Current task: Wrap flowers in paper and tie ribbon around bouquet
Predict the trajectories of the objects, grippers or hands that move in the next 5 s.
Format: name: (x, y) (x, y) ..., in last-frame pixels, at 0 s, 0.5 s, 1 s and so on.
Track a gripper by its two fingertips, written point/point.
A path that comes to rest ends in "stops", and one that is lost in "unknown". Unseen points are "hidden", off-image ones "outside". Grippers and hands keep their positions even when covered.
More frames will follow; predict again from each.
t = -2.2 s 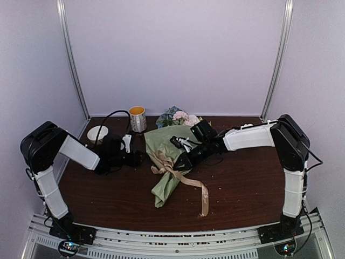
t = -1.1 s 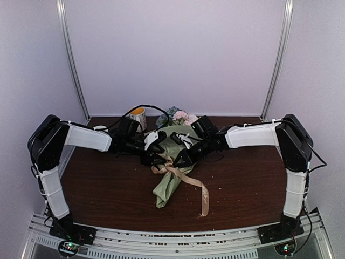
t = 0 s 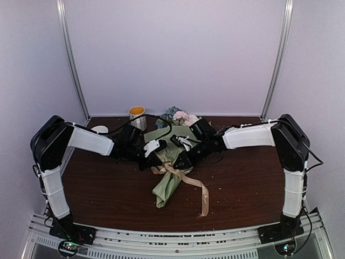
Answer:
robot's left gripper: (161, 164)/(161, 164) (159, 166)/(159, 166) (159, 167)/(159, 167) (158, 168)/(158, 168) (158, 153)/(160, 163) (168, 154)/(169, 164) (173, 162)/(174, 167) (174, 163)/(174, 163) (171, 163)/(171, 163) (170, 162)/(170, 162) (167, 162)/(168, 168)
robot's right gripper: (174, 168)/(176, 167) (174, 167)/(175, 167) (173, 165)/(175, 164) (173, 163)/(173, 163) (173, 161)/(173, 161) (173, 161)/(174, 161) (174, 162)/(174, 162) (174, 163)/(174, 163) (178, 152)/(180, 151) (172, 162)/(173, 162) (172, 165)/(174, 165)

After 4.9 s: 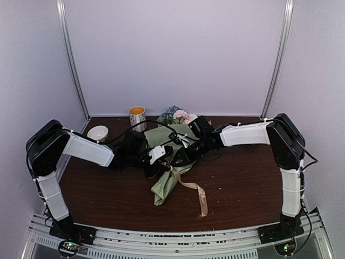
tan satin ribbon: (180, 180) (180, 180) (178, 179) (176, 178) (175, 177) stops
robot's right gripper: (172, 165)/(173, 165) (181, 172)/(185, 171) (177, 179)/(182, 177) (180, 177)/(180, 177) (173, 172)/(174, 172) (170, 170)/(171, 170) (171, 168)/(171, 168) (171, 165)/(172, 165) (170, 165)/(172, 165) (171, 151)/(175, 151) (172, 164)/(174, 163)

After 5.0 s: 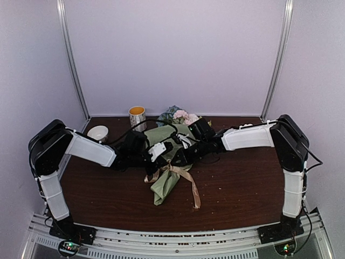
robot's right gripper: (172, 163)/(174, 163) (173, 162)/(176, 161) (171, 163)/(173, 163) (172, 164)/(172, 164) (170, 164)/(171, 164) (173, 167)/(173, 167) (178, 151)/(180, 151) (169, 158)/(171, 158) (169, 160)/(171, 160) (170, 162)/(170, 162) (171, 161)/(172, 161)

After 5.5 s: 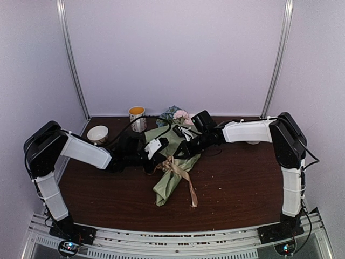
robot's right gripper: (175, 157)/(175, 157) (174, 158)/(174, 158) (171, 157)/(171, 157) (171, 161)/(171, 161) (177, 151)/(179, 150) (170, 160)/(172, 160) (167, 163)/(171, 163) (169, 162)/(169, 162) (170, 159)/(171, 159) (174, 160)/(175, 160) (180, 158)/(181, 158)

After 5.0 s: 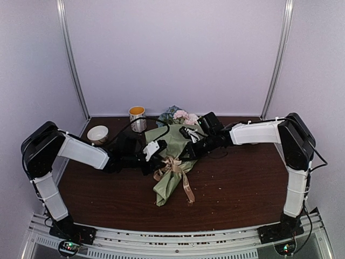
robot's left gripper: (163, 159)/(165, 165) (152, 164)/(157, 174) (157, 173)/(160, 179) (157, 174)/(157, 174) (152, 170)/(152, 170) (150, 166)/(150, 166) (146, 174)/(146, 174) (145, 173)/(146, 173) (146, 173)/(146, 173) (138, 152)/(150, 164) (89, 132)/(109, 134)
robot's right gripper: (180, 158)/(181, 158) (181, 157)/(181, 157) (180, 158)/(180, 158) (182, 156)/(182, 156) (181, 154)/(182, 154) (178, 152)/(179, 152) (205, 174)/(205, 174) (209, 176)/(209, 176) (210, 177)/(211, 177) (209, 150)/(223, 150) (262, 124)/(280, 131)

